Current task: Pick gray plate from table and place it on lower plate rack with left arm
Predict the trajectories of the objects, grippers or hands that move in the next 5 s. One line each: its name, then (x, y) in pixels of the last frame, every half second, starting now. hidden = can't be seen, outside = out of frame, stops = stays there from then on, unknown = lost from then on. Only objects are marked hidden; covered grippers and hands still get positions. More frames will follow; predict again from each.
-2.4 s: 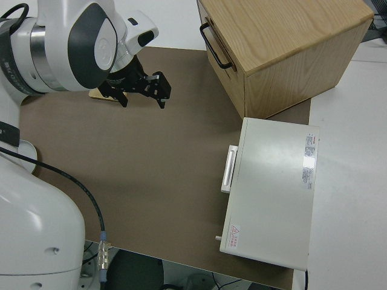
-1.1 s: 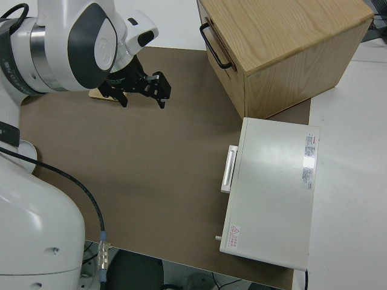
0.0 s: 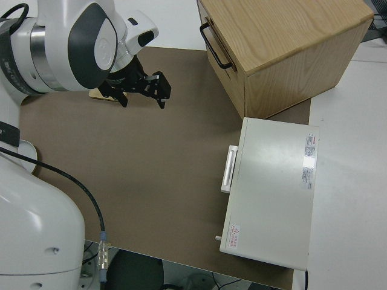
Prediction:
gray plate: (18, 159) (18, 159) (18, 159) (18, 159) (18, 159) (17, 159) (17, 158) (14, 156) (9, 151) hidden hidden

